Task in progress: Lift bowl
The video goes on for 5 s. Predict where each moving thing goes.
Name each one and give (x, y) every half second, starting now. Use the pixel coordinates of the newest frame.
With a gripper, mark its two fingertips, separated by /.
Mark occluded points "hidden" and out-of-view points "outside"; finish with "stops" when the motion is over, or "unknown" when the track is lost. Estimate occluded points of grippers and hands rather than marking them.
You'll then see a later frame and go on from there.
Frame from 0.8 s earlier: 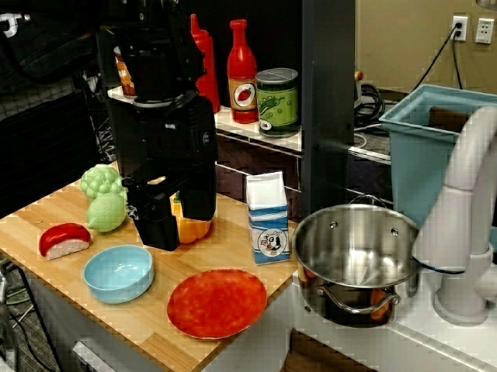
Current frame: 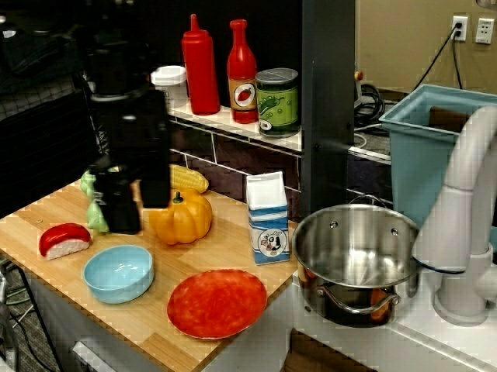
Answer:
light blue bowl: (119, 274) (119, 274) (119, 274) (119, 274) (119, 274) (119, 274) (122, 275) (130, 258) (152, 181) (159, 163) (165, 145)
black robot gripper: (126, 230)/(157, 205) (90, 245)/(125, 219) (105, 267)/(136, 234) (106, 284)/(140, 252) (99, 304)/(136, 277) (97, 306)/(123, 283) (97, 305)/(113, 287) (104, 279)/(116, 263) (127, 196)/(138, 179) (132, 177)/(143, 159) (138, 157)/(148, 140)

